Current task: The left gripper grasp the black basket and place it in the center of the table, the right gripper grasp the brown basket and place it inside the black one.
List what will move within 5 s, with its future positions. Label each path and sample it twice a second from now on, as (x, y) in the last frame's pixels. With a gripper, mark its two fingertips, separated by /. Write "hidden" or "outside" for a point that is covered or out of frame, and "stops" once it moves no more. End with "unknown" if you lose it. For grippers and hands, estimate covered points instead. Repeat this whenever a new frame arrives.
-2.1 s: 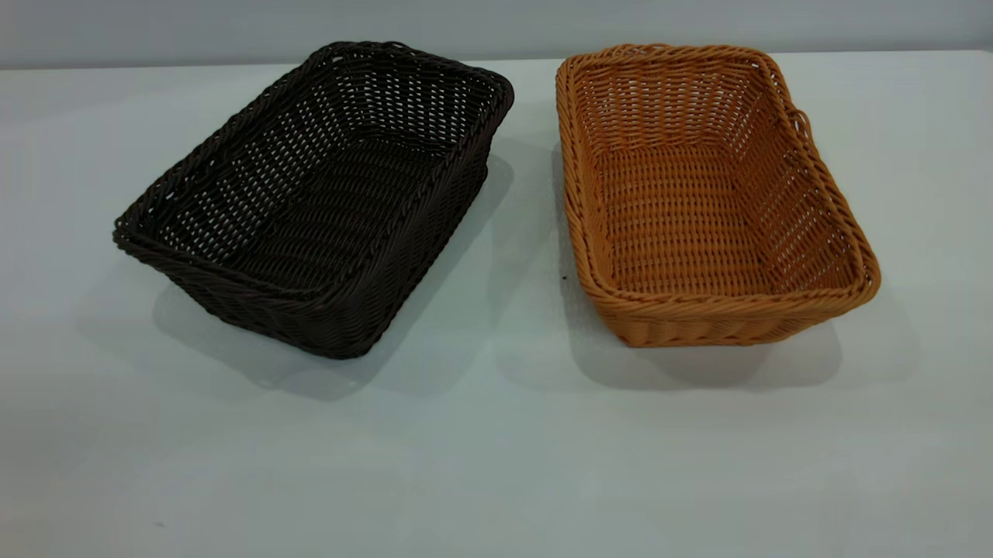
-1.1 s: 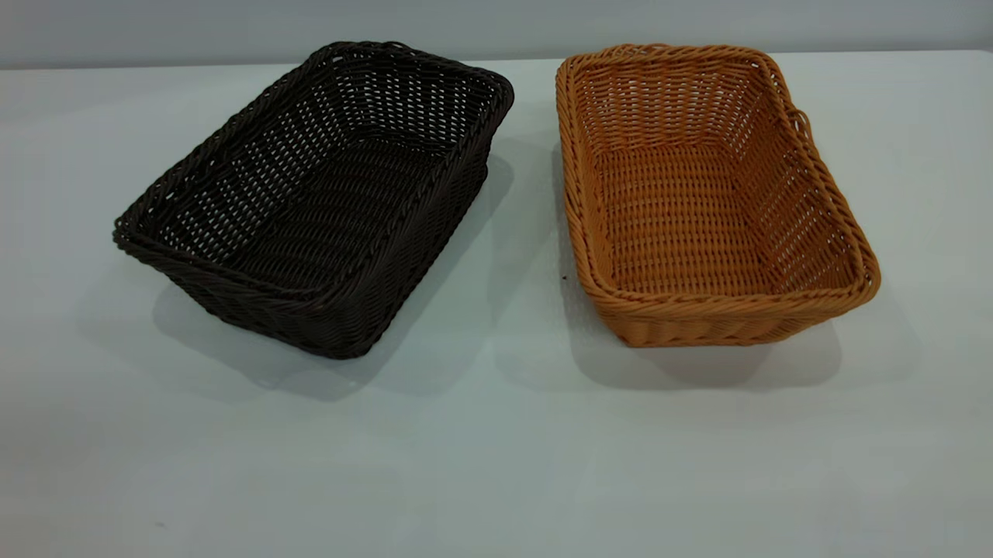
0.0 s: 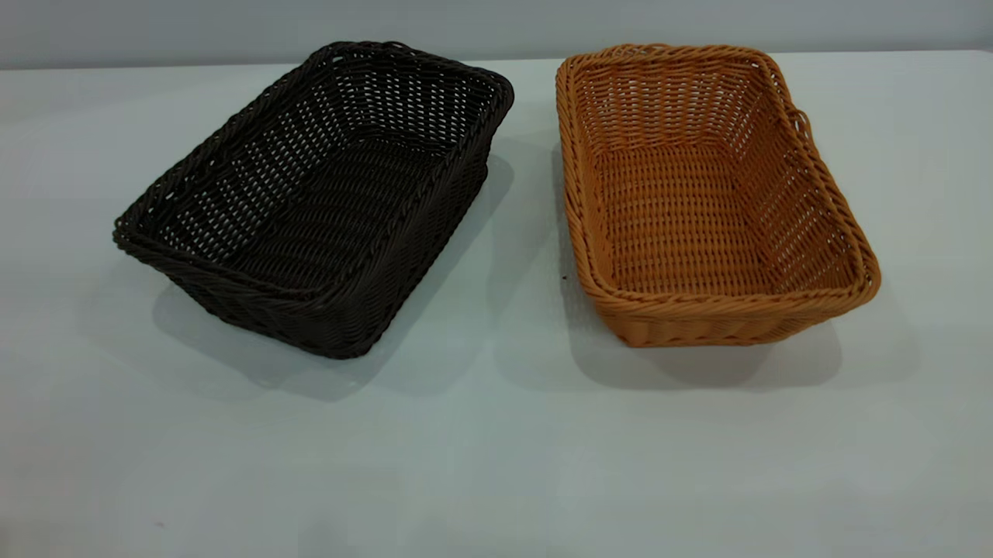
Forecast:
black wicker basket: (321, 198) (321, 198) (321, 198) (321, 198) (322, 192) (315, 161) (286, 136) (315, 152) (368, 179) (498, 241) (521, 271)
brown wicker basket: (706, 197) (706, 197) (706, 197) (706, 197) (706, 197) (706, 197) (724, 177) (799, 92) (864, 24) (896, 8) (894, 7)
robot's left gripper: outside outside (100, 32)/(160, 44) (210, 119)/(258, 136) (246, 172)/(278, 185) (248, 116)/(255, 119) (202, 80)/(210, 83) (201, 63)/(209, 67) (357, 88)/(360, 95) (509, 149)/(509, 158) (516, 167)/(517, 202)
robot's right gripper: outside outside outside outside outside (722, 203)/(782, 277) (661, 300)/(697, 370) (728, 281)/(736, 297) (950, 120)/(958, 138) (977, 80)/(985, 96) (976, 82)/(984, 98)

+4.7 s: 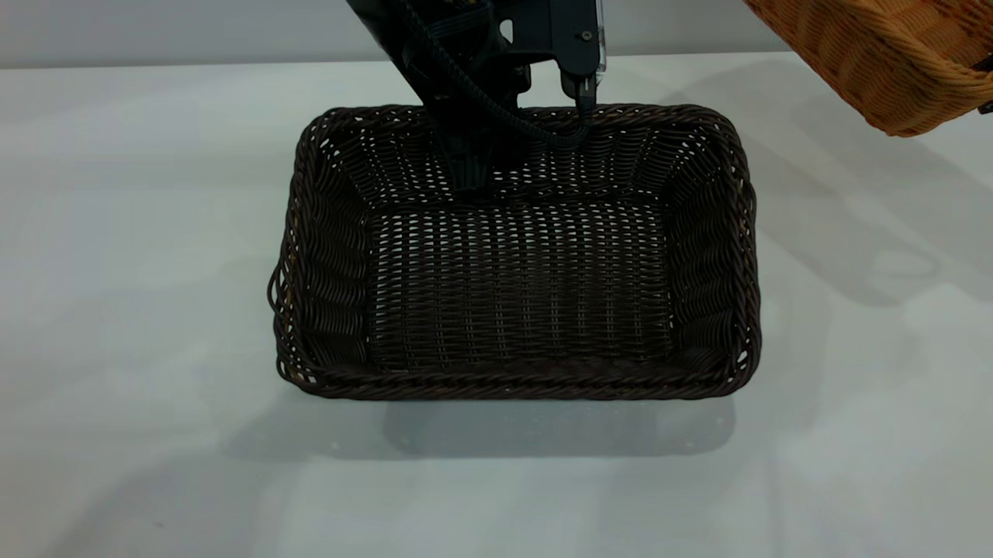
black wicker basket: (518, 253) (523, 281) (523, 281) (523, 281) (523, 281) (524, 279) (524, 275) (525, 274) (538, 273) stops
brown wicker basket: (900, 6) (887, 9) (801, 31) (683, 85) (527, 195) (521, 204) (530, 203) (533, 202) (553, 218) stops
robot's left gripper: (518, 162)/(518, 171) (515, 147)/(523, 201) outside/(315, 27) outside outside outside/(158, 0) outside/(158, 1) outside/(157, 7) outside outside outside
robot's right gripper: (976, 80)/(984, 96) (976, 85)/(984, 102) (977, 95)/(987, 111) (834, 140)/(851, 151) (715, 246)/(732, 252) (699, 265)/(714, 270) (698, 240)/(712, 243) (695, 236)/(711, 241) (661, 178)/(730, 197) outside outside

